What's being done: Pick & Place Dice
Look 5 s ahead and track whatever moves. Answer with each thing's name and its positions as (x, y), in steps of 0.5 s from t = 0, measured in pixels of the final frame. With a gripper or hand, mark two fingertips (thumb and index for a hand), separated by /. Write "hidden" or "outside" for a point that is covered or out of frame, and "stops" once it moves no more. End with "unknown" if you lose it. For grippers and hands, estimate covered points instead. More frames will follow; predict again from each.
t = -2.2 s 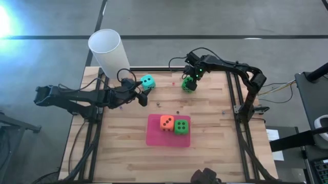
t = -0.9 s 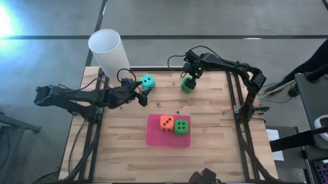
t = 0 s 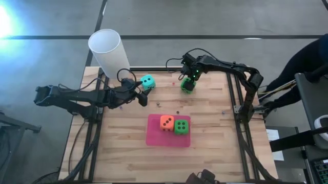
green die: (188, 85) (188, 85) (188, 85) (188, 85) (188, 85) (188, 85) (188, 85) (189, 85) (190, 84) (190, 86) (189, 96)
robot's right gripper: (186, 87)/(191, 78) (186, 86)/(191, 77) (186, 87)/(191, 78) (186, 87)/(191, 78) (186, 87)/(190, 79) (186, 88)/(191, 80) (186, 88)/(191, 80) (186, 87)/(191, 80) (188, 86)/(192, 78) (188, 88)/(192, 79) (190, 99)/(192, 89)

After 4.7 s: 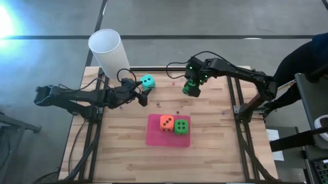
green die: (190, 87) (189, 102) (187, 110) (187, 115) (187, 115) (187, 115) (185, 114) (183, 100) (182, 87) stops
robot's left gripper: (143, 82)/(152, 89) (143, 82)/(151, 89) (143, 82)/(151, 89) (143, 82)/(151, 89) (146, 86)/(153, 95) (153, 106)/(154, 120) (153, 109)/(153, 123) (153, 109)/(152, 123) (153, 109)/(152, 123) (152, 110)/(152, 123) (152, 107)/(153, 120)
robot's right gripper: (189, 91)/(192, 82) (189, 105)/(192, 96) (188, 115)/(191, 105) (188, 119)/(190, 108) (188, 119)/(190, 108) (188, 119)/(190, 108) (188, 119)/(190, 108) (188, 119)/(190, 109) (190, 110)/(192, 100) (187, 108)/(190, 99) (188, 102)/(189, 93)

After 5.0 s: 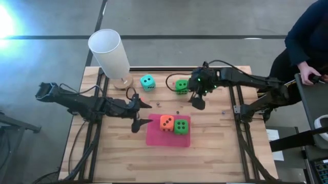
hand on the left: (320, 75)/(313, 84) (310, 75)/(306, 84) (319, 69)/(322, 78) (327, 70)/(326, 80) stops
robot's left gripper: (152, 107)/(153, 120) (147, 88)/(154, 97) (145, 82)/(153, 90) stops
robot's right gripper: (188, 102)/(189, 93) (186, 91)/(186, 82) (185, 90)/(185, 81) (184, 89)/(184, 81) (184, 89)/(184, 80) (183, 88)/(183, 79) stops

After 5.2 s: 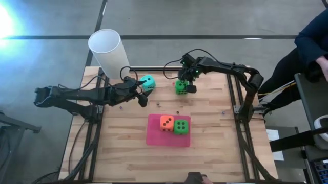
green die: (182, 87) (182, 88) (182, 88) (182, 88) (182, 88) (183, 89) (184, 91) (184, 92) (183, 101) (182, 111) (181, 115)
hand on the left: (327, 68)/(327, 80) (327, 69)/(327, 82) (327, 70)/(327, 82) (327, 70)/(326, 82) (327, 70)/(326, 82) (327, 70)/(326, 82) (327, 71)/(326, 82) (327, 71)/(325, 82) (326, 76)/(322, 86) (325, 80)/(319, 90) (324, 82)/(318, 92)
robot's right gripper: (183, 91)/(182, 80) (184, 91)/(182, 81) (184, 92)/(182, 81) (184, 92)/(183, 82) (184, 91)/(182, 83) (183, 89)/(183, 80) (185, 90)/(185, 80) (186, 96)/(187, 86) (190, 107)/(189, 96) (187, 121)/(185, 109) (183, 124)/(183, 112)

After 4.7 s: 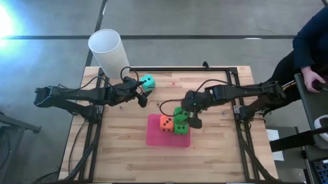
hand on the left: (324, 82)/(318, 92) (324, 82)/(318, 92) (324, 82)/(318, 92) (324, 82)/(317, 92) (324, 82)/(317, 92) (324, 82)/(317, 92) (324, 82)/(317, 92) (324, 82)/(317, 92) (324, 82)/(317, 92) (323, 82)/(316, 93) (319, 80)/(311, 88)
robot's right gripper: (184, 121)/(184, 110) (183, 124)/(183, 112) (184, 124)/(183, 111) (184, 124)/(183, 112) (184, 126)/(183, 112) (183, 124)/(182, 109) (185, 119)/(184, 104) (191, 115)/(191, 99) (191, 110)/(192, 95) (195, 104)/(196, 88) (195, 92)/(199, 77)

